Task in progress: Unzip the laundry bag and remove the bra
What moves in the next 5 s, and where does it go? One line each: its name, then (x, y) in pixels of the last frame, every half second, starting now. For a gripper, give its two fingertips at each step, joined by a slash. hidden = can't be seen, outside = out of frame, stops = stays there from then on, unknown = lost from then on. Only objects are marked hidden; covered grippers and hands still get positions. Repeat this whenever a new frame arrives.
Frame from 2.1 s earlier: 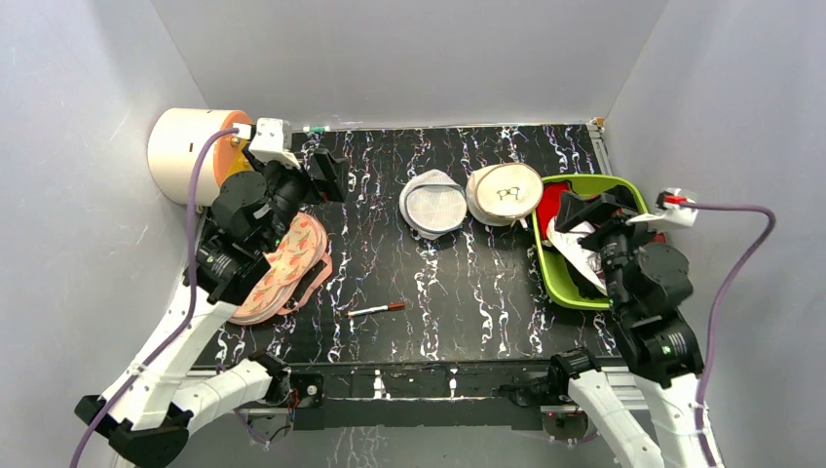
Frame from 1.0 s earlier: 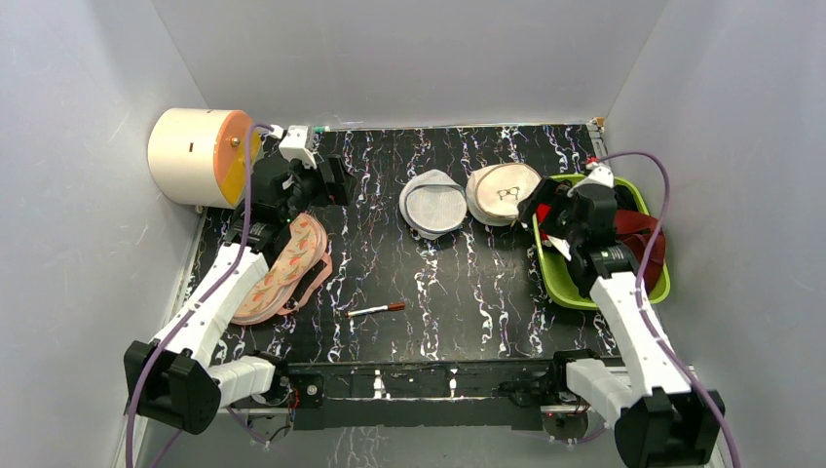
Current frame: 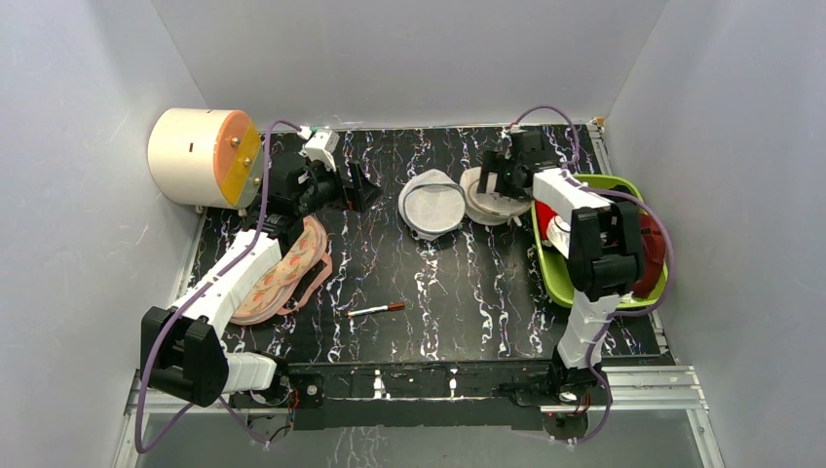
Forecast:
beige round mesh laundry bag: (497, 197) (420, 227) (413, 233) (413, 233) (413, 233) (415, 232) (419, 237) stops
white round mesh bag with grey trim: (431, 204) (351, 237) (341, 242) stops
peach patterned pouch: (275, 270) (267, 271) stops
robot's left gripper: (353, 183)/(382, 190) (356, 184)/(384, 191) (381, 200)/(407, 210) (408, 239)/(420, 265) (414, 240)/(418, 261) (416, 242)/(418, 249) (429, 231)/(429, 232) (433, 237)/(434, 238) stops
robot's right gripper: (477, 189)/(508, 194) (401, 228)/(429, 223) (437, 216)/(471, 209) (466, 250)/(501, 246) (456, 254)/(489, 249) (446, 258)/(474, 252) (454, 251)/(467, 247) (439, 240)/(446, 239) (435, 234)/(443, 234) stops

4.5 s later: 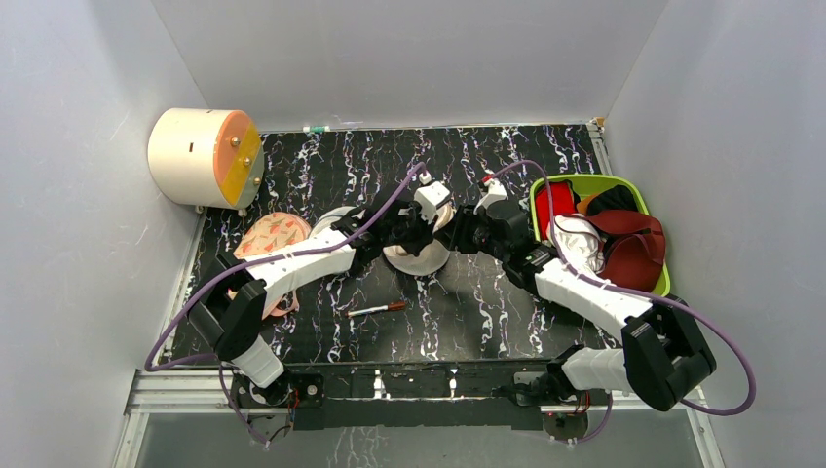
beige round mesh laundry bag: (418, 242) (420, 242) (422, 243) (422, 244) (426, 248) (427, 251) stops
robot's left gripper: (432, 239)/(433, 239) (433, 239)/(433, 240) (434, 239)/(435, 240) (434, 240)/(435, 241) (433, 245)/(434, 246) (432, 251)/(432, 252) (433, 252)/(433, 252) (435, 254)/(435, 255) (435, 255)/(435, 256) (433, 252)/(434, 253) (431, 238)/(439, 254)
robot's right gripper: (435, 234)/(442, 234) (437, 232)/(439, 232) (455, 231)/(456, 231) (457, 231)/(477, 226) (469, 220)/(482, 214) (459, 233)/(463, 228) (460, 241)/(463, 236) (458, 242)/(460, 238) (458, 242)/(458, 241) (470, 227)/(470, 227) (466, 234)/(466, 234)

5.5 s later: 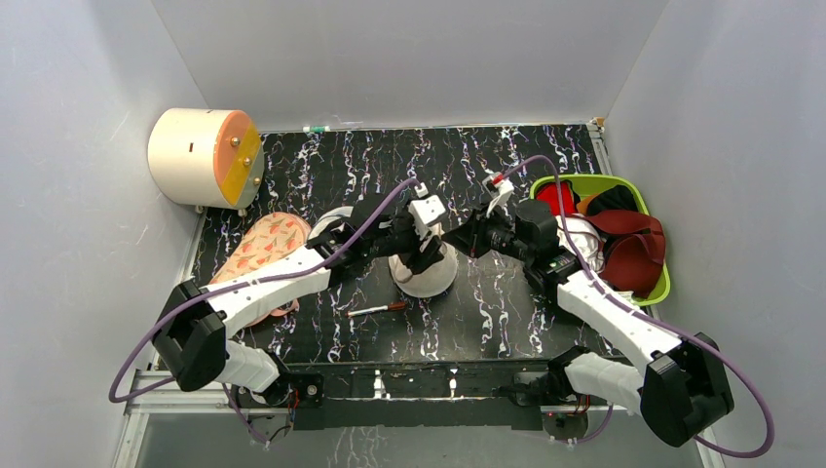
beige round mesh laundry bag: (423, 260) (418, 260) (425, 262) (435, 264) (437, 260) (431, 263) (429, 266) (431, 267) (436, 265) (433, 267) (435, 272)
robot's left gripper: (432, 235)/(443, 255) (426, 234)/(427, 235) (429, 233)/(429, 233) (431, 233)/(431, 233) (426, 232)/(431, 239) (427, 233)/(435, 245) (430, 238)/(430, 238) (430, 236)/(430, 236) (429, 234)/(433, 240) (427, 235)/(431, 242) (428, 236)/(428, 236)
robot's right gripper: (442, 236)/(442, 236) (445, 233)/(445, 233) (461, 226)/(461, 226) (475, 222)/(475, 222) (468, 222)/(468, 222) (447, 230)/(447, 230) (440, 231)/(440, 231) (460, 221)/(460, 221) (464, 219)/(464, 219) (438, 234)/(438, 234) (445, 227)/(445, 227)

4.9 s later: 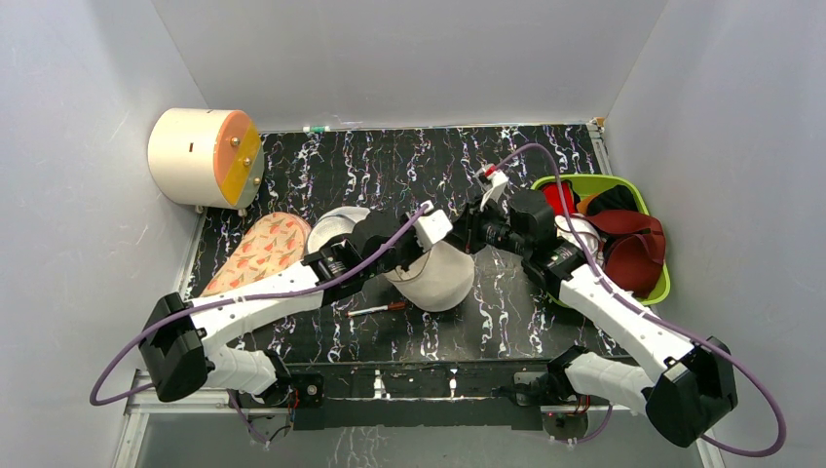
beige round mesh laundry bag: (432, 273) (452, 268) (454, 272) (446, 280) (454, 275) (454, 273) (453, 266) (449, 261) stops
robot's left gripper: (428, 237)/(428, 237) (428, 231)/(428, 231) (426, 233)/(431, 242) (428, 241)/(428, 241) (429, 240)/(429, 240) (427, 231)/(427, 231) (414, 219)/(414, 219) (395, 205)/(410, 215) (386, 201)/(416, 221) (406, 218)/(435, 240) (415, 222)/(443, 245)
robot's right gripper: (438, 232)/(438, 232) (470, 221)/(470, 221) (461, 228)/(461, 228) (449, 233)/(449, 233) (457, 229)/(457, 229) (460, 218)/(467, 217) (462, 229)/(491, 224) (468, 252)/(503, 246) (460, 239)/(491, 232) (468, 237)/(501, 234) (492, 233)/(515, 235)

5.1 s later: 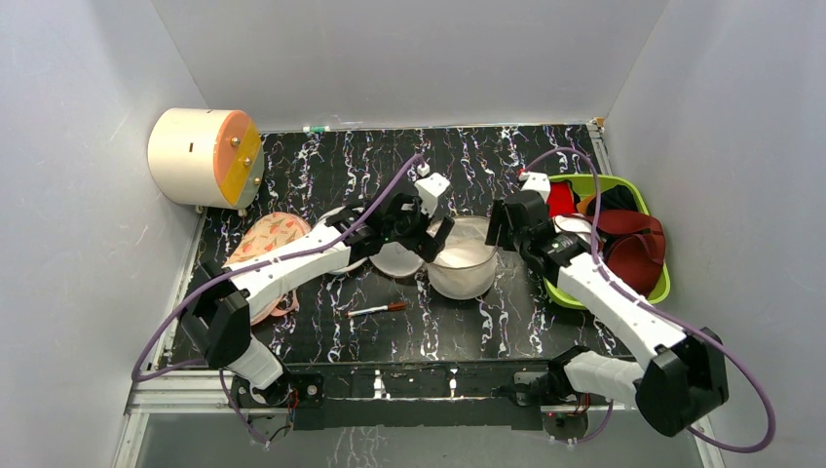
white bra: (461, 257) (468, 259) (466, 259) (461, 264) (464, 264) (466, 264) (464, 265) (464, 265) (468, 258) (479, 229) (523, 195)
robot's left gripper: (415, 223)/(443, 246) (431, 241)/(451, 263) (434, 253)/(446, 264) (442, 258)/(443, 259) (445, 257)/(445, 257) (445, 256)/(445, 256) (444, 256)/(444, 256) (440, 254)/(440, 254) stops
robot's right gripper: (493, 231)/(516, 234) (490, 224)/(524, 224) (469, 230)/(480, 228) (454, 293)/(459, 292) (450, 278)/(463, 276) (458, 261)/(469, 256) (450, 266)/(460, 259) (448, 266)/(453, 263) (462, 246)/(462, 246) (468, 230)/(468, 230) (507, 190)/(507, 190)

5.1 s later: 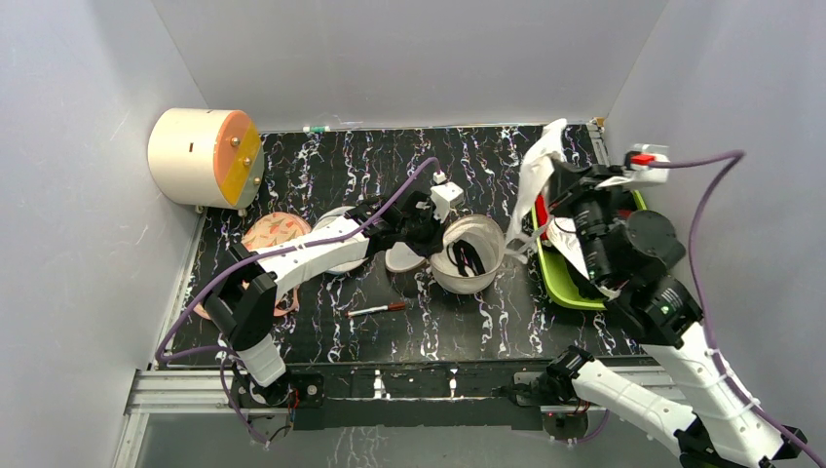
white bra: (534, 187) (583, 197) (591, 216) (598, 233) (587, 231) (577, 230) stops
robot's right gripper: (551, 160)/(551, 160) (584, 142)/(584, 142) (632, 146)/(632, 146) (589, 209)/(589, 209) (571, 219)/(584, 223) (553, 175)/(589, 187) (526, 184)/(562, 193) (463, 216)/(476, 215) (450, 266)/(455, 265) (442, 278)/(450, 278) (434, 269)/(452, 268)

